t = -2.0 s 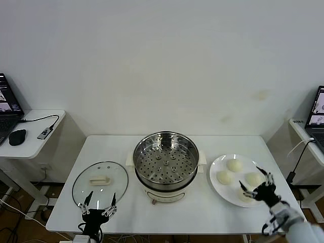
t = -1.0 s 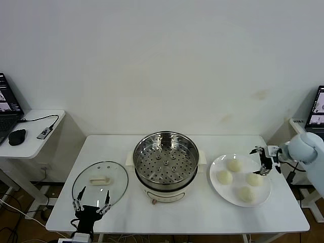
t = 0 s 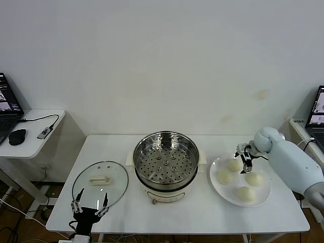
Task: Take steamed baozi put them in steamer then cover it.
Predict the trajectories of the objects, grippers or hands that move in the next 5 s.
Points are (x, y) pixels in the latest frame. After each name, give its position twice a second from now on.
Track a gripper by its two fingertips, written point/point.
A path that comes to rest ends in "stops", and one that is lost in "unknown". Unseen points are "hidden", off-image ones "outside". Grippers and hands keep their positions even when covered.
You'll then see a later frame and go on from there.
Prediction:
white baozi: (234, 165) (234, 165) (231, 154) (229, 142) (214, 133) (185, 131) (173, 140) (165, 147) stops
robot's left gripper: (84, 190)/(107, 194) (84, 190)/(107, 194) (84, 189)/(107, 194) (83, 187)/(107, 191) (84, 189)/(106, 189) (80, 189)/(102, 187) (79, 188)/(101, 186) (79, 187)/(102, 186) (79, 187)/(102, 186) (79, 186)/(102, 185) (78, 183)/(101, 183)
robot's right gripper: (237, 159)/(242, 175) (236, 160)/(240, 173) (238, 160)/(241, 171) (237, 142)/(240, 154) (210, 120)/(214, 134) (176, 129)/(184, 141) (163, 141)/(175, 149) (161, 145)/(173, 151) (158, 142)/(174, 148) (170, 130)/(185, 143) (212, 132)/(221, 150)

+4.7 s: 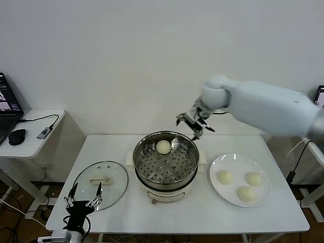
white baozi: (225, 177) (225, 177) (225, 177) (225, 177) (225, 177) (225, 176) (226, 168) (220, 144) (185, 138) (157, 150) (150, 157)
robot's right gripper: (185, 127)/(198, 143) (224, 139)/(232, 158) (232, 157)/(237, 175) (226, 167)/(231, 184) (224, 168)/(228, 185) (225, 172)/(228, 184) (229, 166)/(231, 177) (222, 138)/(225, 151) (183, 131)/(184, 144) (157, 146)/(158, 159) (151, 152)/(151, 165)

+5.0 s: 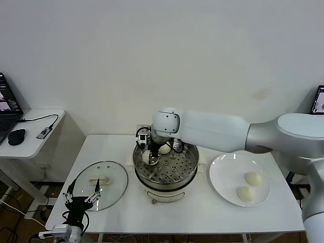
white baozi: (246, 194) (246, 194) (246, 194) (246, 194) (246, 194) (246, 194) (246, 194) (246, 193) (245, 182) (233, 156) (203, 143)
robot's right gripper: (151, 152)/(151, 165) (151, 149)/(151, 166) (177, 139)/(179, 157) (219, 148)/(224, 167) (241, 168)/(247, 187) (247, 181)/(252, 200) (248, 187)/(252, 205) (248, 188)/(252, 202) (249, 179)/(251, 191) (239, 149)/(241, 161) (203, 133)/(207, 145)

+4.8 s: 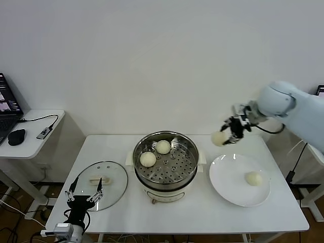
white baozi: (219, 139) (180, 149) (167, 165) (164, 172) (165, 173) stops
robot's right gripper: (221, 133)/(224, 145) (180, 144)/(186, 155) (165, 160)/(175, 169) (160, 168)/(173, 174) (160, 168)/(178, 176) (170, 153)/(187, 165) (216, 143)/(225, 161) (245, 158)/(250, 177) (259, 167)/(263, 185) (259, 171)/(263, 188) (256, 174)/(259, 188)

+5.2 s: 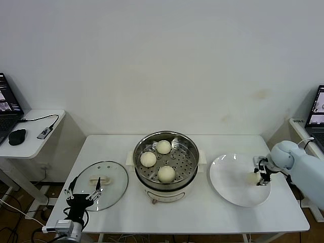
white baozi: (254, 179) (243, 160) (231, 146) (211, 149) (191, 152) (181, 155) (181, 158) stops
robot's left gripper: (77, 178)/(100, 179) (78, 176)/(101, 177) (80, 174)/(102, 175) (78, 174)/(101, 175) (78, 174)/(101, 174) (77, 174)/(100, 174) (77, 174)/(100, 174) (78, 174)/(101, 174) (79, 177)/(102, 177) (79, 178)/(102, 180) (85, 177)/(99, 188)
robot's right gripper: (257, 175)/(259, 187) (257, 167)/(260, 178) (231, 136)/(233, 149) (194, 134)/(194, 147) (188, 145)/(188, 158) (185, 150)/(185, 163) (185, 146)/(184, 164) (188, 137)/(184, 156) (195, 122)/(183, 139) (233, 135)/(213, 144) (295, 173)/(270, 172)

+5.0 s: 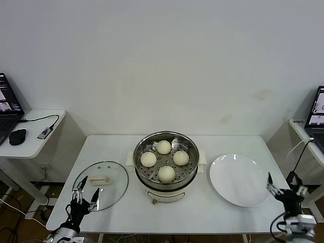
glass lid with cream handle: (100, 186) (100, 186) (100, 186) (101, 184) (102, 182) (101, 182) (90, 175) (75, 164) (108, 154) (137, 150) (151, 151)
robot's left gripper: (85, 177)/(99, 188) (93, 176)/(98, 188) (95, 168)/(99, 180) (96, 164)/(100, 175) (99, 165)/(101, 172) (101, 169)/(101, 170) (91, 164)/(91, 165) (73, 149)/(74, 150) (100, 136)/(101, 137) (133, 131)/(134, 132) (155, 133)/(155, 135)
robot's right gripper: (295, 173)/(270, 172) (311, 192)/(284, 187) (312, 195)/(285, 190) (309, 196)/(283, 192) (301, 198)/(275, 194) (297, 199)/(272, 196) (292, 198)/(267, 195) (283, 195)/(259, 194) (274, 196)/(250, 195) (267, 195)/(244, 196) (265, 197)/(242, 197)

